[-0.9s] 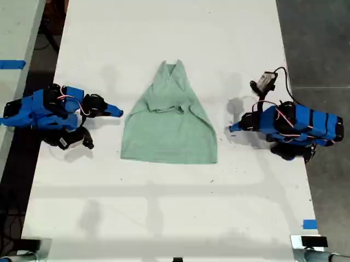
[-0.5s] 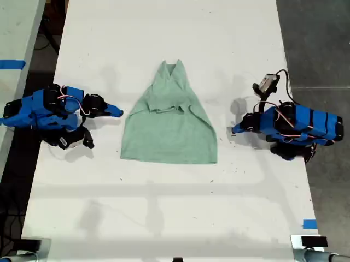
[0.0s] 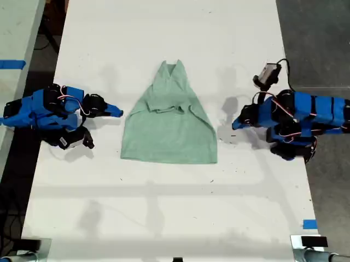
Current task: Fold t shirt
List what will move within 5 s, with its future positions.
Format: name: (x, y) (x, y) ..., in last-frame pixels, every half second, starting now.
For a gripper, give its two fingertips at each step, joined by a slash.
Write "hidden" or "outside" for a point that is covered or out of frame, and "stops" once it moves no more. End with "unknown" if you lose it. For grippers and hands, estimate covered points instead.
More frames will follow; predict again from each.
robot's right gripper: (234, 126)/(234, 126) (218, 138)/(226, 139) (219, 138)/(220, 139) (199, 128)/(200, 128) (181, 135)/(188, 134) (192, 128)/(198, 127) (226, 129)/(228, 129) (233, 133)/(234, 133) stops

